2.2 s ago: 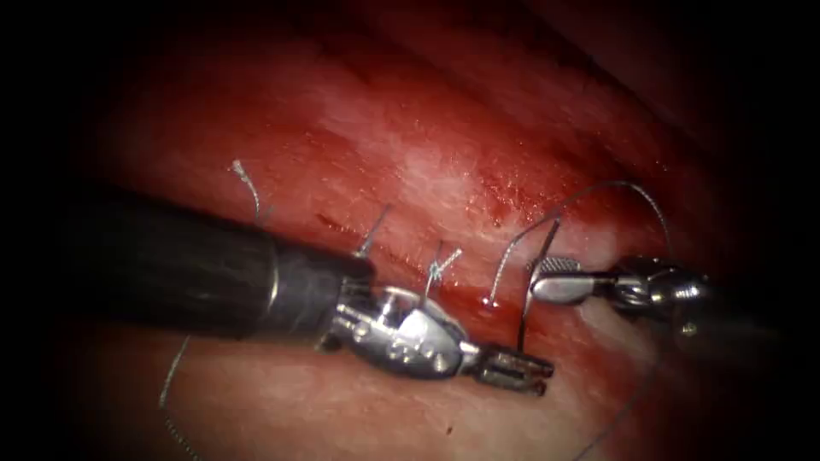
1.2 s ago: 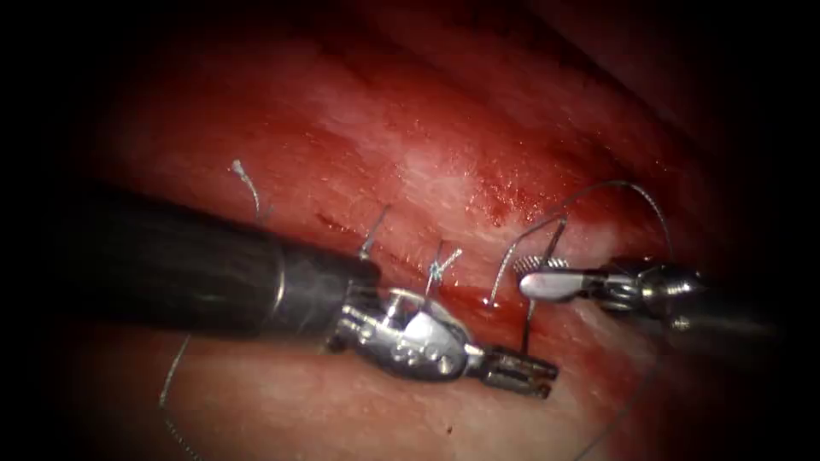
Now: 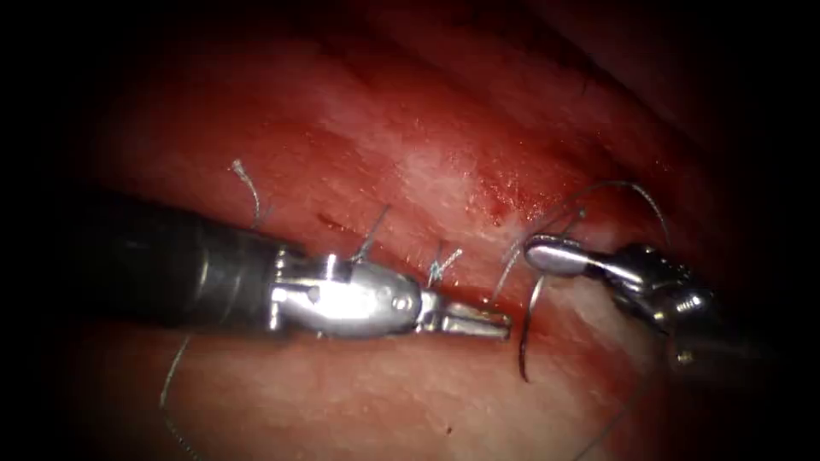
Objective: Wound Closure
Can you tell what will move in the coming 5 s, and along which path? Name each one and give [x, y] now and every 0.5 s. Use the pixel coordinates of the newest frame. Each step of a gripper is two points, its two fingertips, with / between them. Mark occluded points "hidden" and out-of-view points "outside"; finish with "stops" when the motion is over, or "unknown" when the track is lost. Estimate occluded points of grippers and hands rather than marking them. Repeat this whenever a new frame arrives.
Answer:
curved suture needle: [536, 295] [533, 300] [531, 303] [529, 306] [529, 295] [523, 272] [514, 261] [506, 269] [497, 278] [501, 270] [507, 268]
left gripper: [510, 321]/[507, 336] [477, 302]/[475, 313] [478, 305]/[475, 316] [483, 289]/[483, 313] [482, 286]/[482, 319] [478, 293]/[479, 325] [472, 300]/[473, 330] [469, 312]/[465, 336] [466, 325]/[456, 342] [478, 365]/[469, 387] [461, 376]/[455, 393]
right gripper: [525, 255]/[527, 241] [527, 253]/[531, 238] [526, 255]/[531, 240] [525, 257]/[530, 243] [526, 245]/[532, 229] [527, 227]/[534, 211] [519, 223]/[528, 206] [502, 236]/[511, 219] [486, 248]/[495, 232] stops

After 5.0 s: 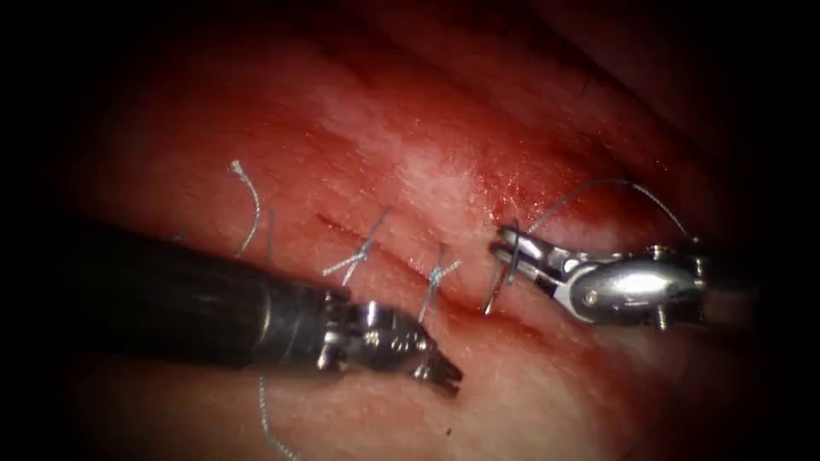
curved suture needle: [507, 268] [502, 263] [493, 263] [493, 264] [492, 265] [490, 267] [489, 271] [487, 275] [486, 279] [483, 288] [481, 295]
left gripper: [461, 376]/[455, 393] [459, 370]/[454, 383] [454, 385]/[449, 398] [462, 392]/[458, 403] [466, 389]/[462, 401] [469, 387]/[465, 399] [468, 389]/[464, 401] [468, 391]/[464, 403] stops
right gripper: [492, 248]/[500, 230] [489, 244]/[498, 226] [479, 246]/[487, 228] [478, 249]/[486, 230] [480, 244]/[487, 227] [479, 238]/[487, 223] [475, 234]/[482, 219] [470, 229]/[477, 214] [466, 229]/[472, 216] [462, 247]/[466, 238] [456, 264]/[459, 252]

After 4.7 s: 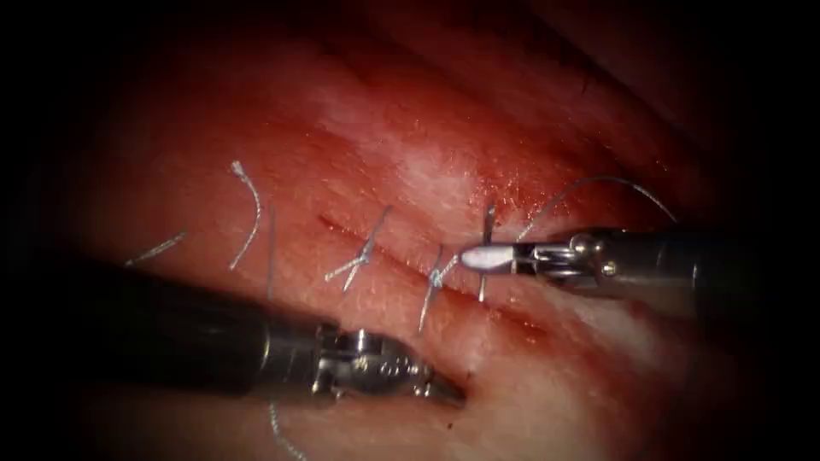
curved suture needle: [482, 292] [480, 297] [479, 302] [485, 302] [488, 302] [489, 301] [490, 303] [491, 312] [475, 374] [458, 379] [469, 382]
left gripper: [465, 394]/[461, 406] [463, 394]/[459, 406] [461, 394]/[457, 406] [460, 393]/[456, 406] [423, 374]/[419, 385] [453, 359]/[440, 405] [475, 366]/[463, 410] [480, 386]/[475, 404] [475, 426]/[471, 441] [461, 424]/[454, 445] [463, 444]/[452, 459]
right gripper: [460, 259]/[463, 251] [454, 267]/[457, 252] [447, 275]/[452, 254] [460, 293]/[463, 282] [499, 287]/[505, 254] [533, 282]/[541, 243] [545, 283]/[552, 244] [543, 287]/[550, 246] [544, 293]/[550, 252] [545, 326]/[549, 278] [484, 379]/[495, 321]

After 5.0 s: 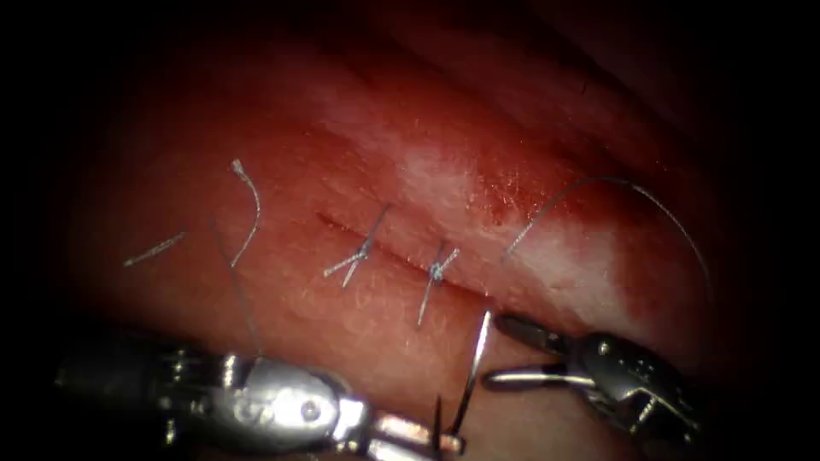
curved suture needle: [469, 382] [460, 387] [435, 376] [425, 379] [396, 338] [370, 290] [361, 277] [314, 227] [240, 147] [167, 67] [151, 32]
long blue-grey suture thread: [515, 342] [515, 342] [516, 342] [518, 343] [526, 343] [531, 343] [539, 345] [536, 324] [521, 287] [506, 250] [506, 241]
left gripper: [463, 444]/[452, 459] [450, 456]/[441, 459] [425, 439]/[415, 459] [414, 444]/[404, 459] [387, 393]/[379, 415] [334, 306]/[329, 334] [295, 263]/[293, 289] [247, 215]/[247, 239] [182, 147]/[184, 169] [118, 79]/[122, 99] outside
right gripper: [484, 379]/[495, 321] [454, 371]/[473, 316] [459, 378]/[477, 325] [464, 366]/[473, 339] [462, 405]/[466, 395] outside outside outside outside [495, 402]/[518, 329] [471, 388]/[495, 318]

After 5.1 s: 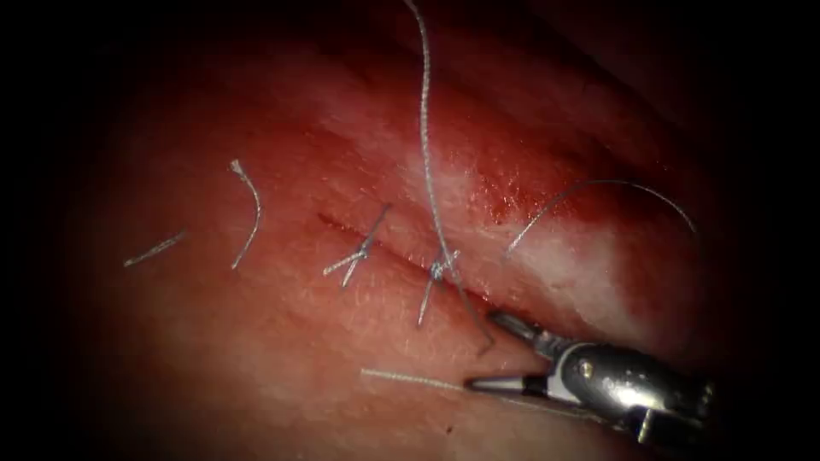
curved suture needle: [154, 28] [154, 28] [151, 40] [151, 46] [154, 47] [156, 48] [170, 50] [186, 55] stops
long blue-grey suture thread: [506, 241] [510, 241] [512, 254] [504, 264] [491, 270] [480, 275] [481, 275] [483, 273] [465, 271] [407, 261] [363, 251]
right gripper: [465, 384]/[489, 315] [486, 339]/[497, 314] [476, 398]/[483, 381] outside outside outside [480, 427]/[504, 348] [469, 380]/[488, 322] [480, 376]/[484, 365] outside outside

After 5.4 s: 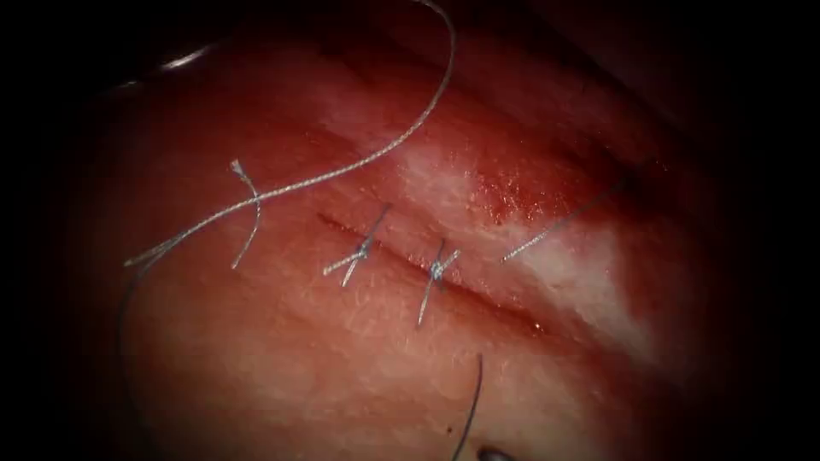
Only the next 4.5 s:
curved suture needle: [188, 58] [190, 61] [195, 64] [195, 64] [196, 65] [215, 74] [252, 103] [262, 116] stops
long blue-grey suture thread: [327, 243] [327, 243] [320, 243] [294, 243] [288, 243] [298, 243] [311, 228] stops
left gripper: [136, 68]/[141, 85] [140, 70]/[145, 87] [145, 73]/[150, 90] [145, 73]/[150, 90] [146, 74]/[151, 90] [163, 84]/[169, 101] [207, 112]/[212, 127] [221, 123]/[226, 139] stops
right gripper: [461, 459]/[479, 452] [474, 398]/[501, 329] [473, 355]/[479, 343] [457, 428]/[462, 417] outside outside outside [583, 428]/[612, 347] [553, 334]/[581, 276] [516, 216]/[541, 187]

